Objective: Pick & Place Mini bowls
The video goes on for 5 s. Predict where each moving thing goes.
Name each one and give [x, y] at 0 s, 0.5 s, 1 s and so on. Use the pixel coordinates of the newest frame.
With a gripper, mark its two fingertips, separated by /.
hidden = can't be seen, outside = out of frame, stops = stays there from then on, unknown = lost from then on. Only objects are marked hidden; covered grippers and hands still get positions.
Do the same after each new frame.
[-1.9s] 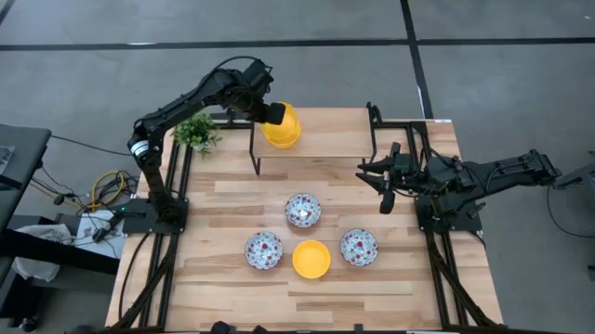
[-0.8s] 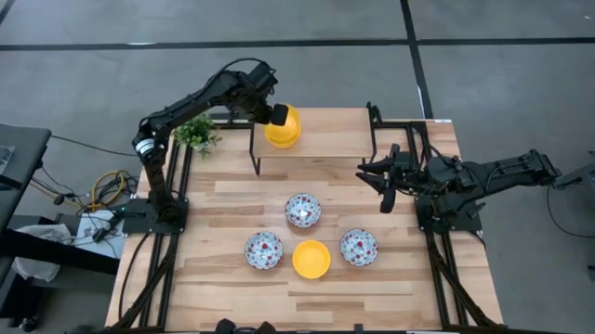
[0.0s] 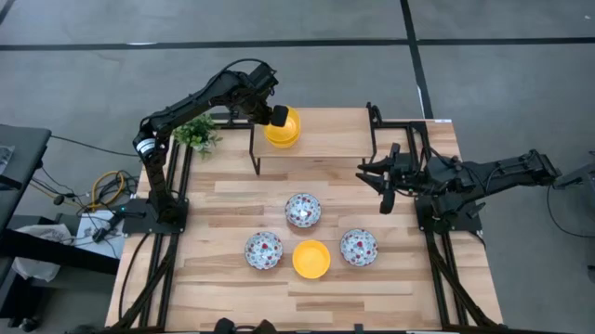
robot's left gripper: [268, 123]/[268, 123] [267, 123]/[268, 123] [267, 122]/[271, 123] [263, 109]/[271, 110] [273, 106]/[278, 107] [273, 115]/[277, 115] [271, 117]/[273, 120] [254, 188]/[257, 191] [247, 207]/[249, 210] [240, 204]/[241, 207] [238, 204]/[239, 207]
robot's right gripper: [355, 174]/[357, 168] [355, 175]/[357, 169] [355, 175]/[357, 169] [355, 175]/[357, 169] [355, 175]/[357, 169] [355, 175]/[357, 169] [355, 176]/[357, 169] [355, 176]/[357, 169] [355, 177]/[356, 171] [353, 197]/[352, 190] [332, 229]/[332, 222]

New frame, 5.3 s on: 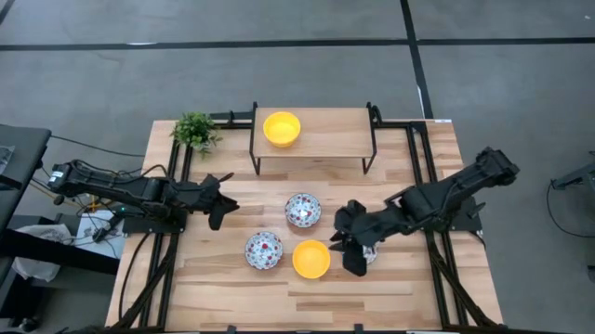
yellow bowl: [311, 259] [311, 259] [311, 259] [311, 259] [311, 259] [310, 261] [312, 265] [312, 265] [299, 244] [284, 201] [271, 158]
robot's left gripper: [238, 203]/[240, 207] [240, 202]/[241, 206] [241, 202]/[242, 206] [242, 202]/[242, 206] [242, 203]/[242, 207] [242, 204]/[243, 208] [242, 204]/[243, 208] [242, 204]/[243, 208] [243, 203]/[243, 207] [244, 202]/[244, 206] [245, 187]/[243, 192]
robot's right gripper: [330, 247]/[330, 241] [325, 255]/[327, 248] [318, 259]/[323, 248] [317, 257]/[322, 246] [317, 254]/[322, 244] [319, 255]/[324, 247] [321, 252]/[321, 251] [320, 249]/[320, 249] [305, 225]/[305, 225] [288, 176]/[288, 176] [280, 143]/[280, 143]

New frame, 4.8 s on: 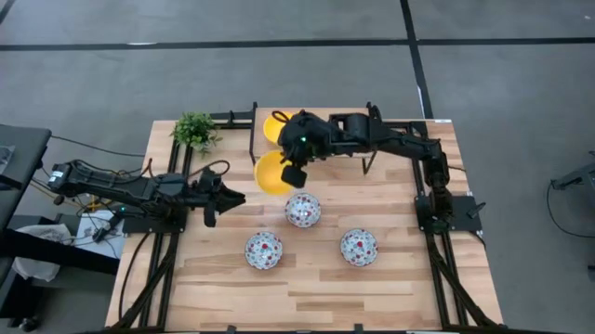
yellow bowl: [275, 173] [266, 135] [261, 119] [263, 121] [262, 124] [260, 124] [257, 128] [256, 115] [278, 107] [282, 123] [282, 117]
robot's left gripper: [246, 197]/[246, 200] [240, 169]/[240, 178] [232, 146]/[235, 159] [245, 135]/[253, 148] [243, 126]/[252, 135] [246, 128]/[248, 130] [247, 126]/[247, 126] [241, 112]/[241, 112] [261, 100]/[261, 100] [269, 118]/[269, 118] [265, 113]/[265, 113]
robot's right gripper: [282, 154]/[282, 154] [278, 118]/[278, 118] [280, 106]/[280, 106] [284, 112]/[284, 112] [280, 116]/[280, 116] [278, 116]/[278, 116] [267, 136]/[271, 130] [298, 146]/[307, 133] [327, 164]/[335, 150] [337, 175]/[342, 166] [345, 177]/[347, 170]

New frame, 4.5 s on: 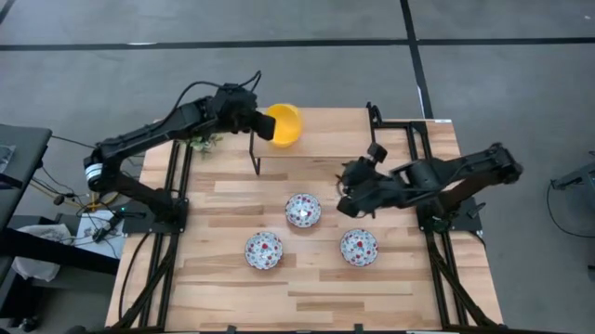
yellow bowl: [282, 123] [282, 117] [283, 110] [283, 108] [280, 114] [280, 118] [281, 122] stops
robot's left gripper: [269, 118]/[269, 118] [265, 113]/[265, 113] [265, 106]/[265, 106] [265, 117]/[265, 117] [264, 119]/[264, 119] [263, 122]/[263, 122] [264, 124]/[264, 124] [263, 124]/[265, 124] [260, 119]/[266, 118] [268, 110]/[272, 109] [272, 116]/[274, 116]
robot's right gripper: [337, 175]/[342, 166] [345, 177]/[347, 170] [353, 172]/[355, 166] stops

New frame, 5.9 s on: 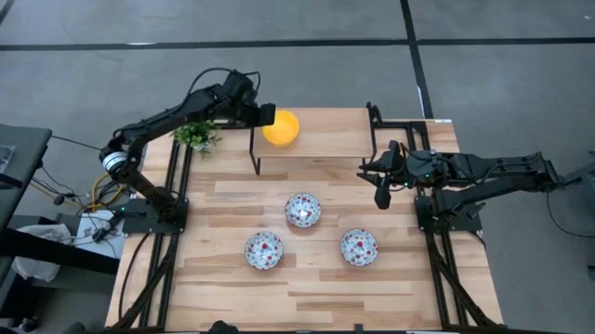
red floral-patterned bowl: [264, 250] [264, 250] [264, 250] [264, 250] [264, 250] [264, 250] [264, 250] [266, 247] [268, 242] [271, 237] [280, 192]
robot's left gripper: [270, 123]/[270, 123] [272, 118]/[273, 118] [255, 188]/[255, 188] [241, 220]/[241, 220] [238, 228]/[239, 229] [239, 241]/[243, 243] [245, 243]/[249, 244] [246, 243]/[250, 243] [249, 244]/[252, 244] [256, 239]/[256, 239] [274, 186]/[274, 186]
robot's right gripper: [356, 174]/[358, 168] [356, 174]/[358, 169] [356, 174]/[358, 169] [356, 174]/[358, 169] [356, 174]/[358, 169] [356, 174]/[358, 169] [357, 175]/[359, 170] [357, 175]/[360, 170] [357, 175]/[359, 170] [357, 175]/[359, 170] [339, 180]/[340, 173]

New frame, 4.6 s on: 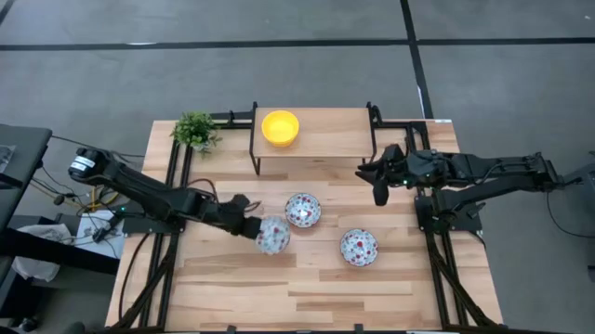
red floral-patterned bowl: [271, 236] [282, 181] [292, 136] [299, 132] [303, 133] [303, 132] [304, 130] [307, 134] [316, 136] [327, 132] [334, 124]
robot's left gripper: [261, 232]/[261, 232] [274, 172]/[274, 172] [277, 124]/[278, 124] [284, 120]/[284, 120] [286, 123]/[286, 123] [286, 121]/[286, 122] [286, 121]/[286, 122] [287, 122]/[292, 128] [267, 110]/[276, 121] [265, 148]/[271, 161] [261, 164]/[266, 176]
robot's right gripper: [355, 173]/[356, 168] [338, 176]/[339, 169] [329, 150]/[334, 144] [319, 149]/[325, 141] [317, 140]/[323, 133] [316, 133]/[320, 129] [319, 128]/[319, 128] [320, 130]/[320, 130] [330, 123]/[330, 123] [339, 119]/[339, 119] [347, 108]/[347, 108]

